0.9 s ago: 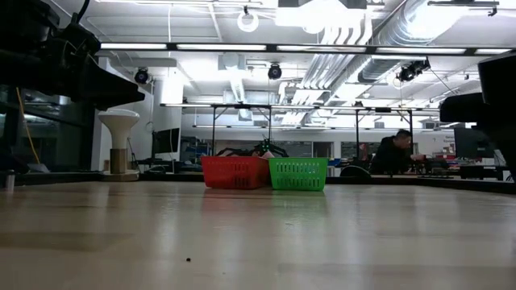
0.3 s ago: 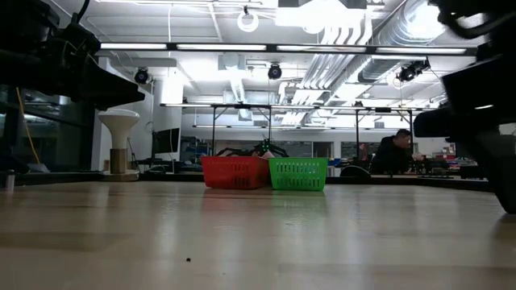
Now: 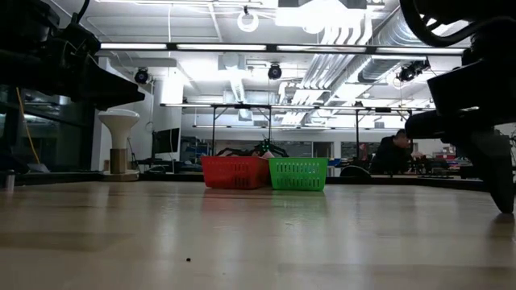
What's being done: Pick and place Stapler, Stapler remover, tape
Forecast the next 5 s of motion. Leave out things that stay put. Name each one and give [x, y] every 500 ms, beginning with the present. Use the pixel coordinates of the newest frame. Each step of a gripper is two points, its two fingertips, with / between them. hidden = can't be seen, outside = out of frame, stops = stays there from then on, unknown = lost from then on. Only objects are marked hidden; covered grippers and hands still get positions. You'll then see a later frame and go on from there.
red staple remover: hidden [514, 205] [394, 177] [340, 167] [286, 156] [231, 146] hidden hidden hidden hidden hidden
robot's right gripper: outside/[514, 220] outside [396, 188]/[387, 186] [266, 133]/[267, 130] [240, 126]/[243, 125] [225, 143]/[228, 142] [227, 149]/[234, 145] [248, 126]/[257, 123] [330, 123]/[333, 122] [379, 122]/[372, 126] [408, 116]/[394, 123]

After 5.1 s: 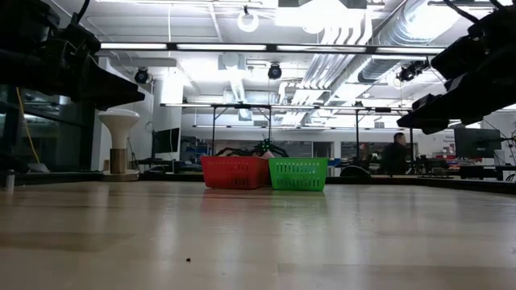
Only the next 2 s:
robot's right gripper: [413, 113]/[398, 121] [419, 82]/[402, 91] stops

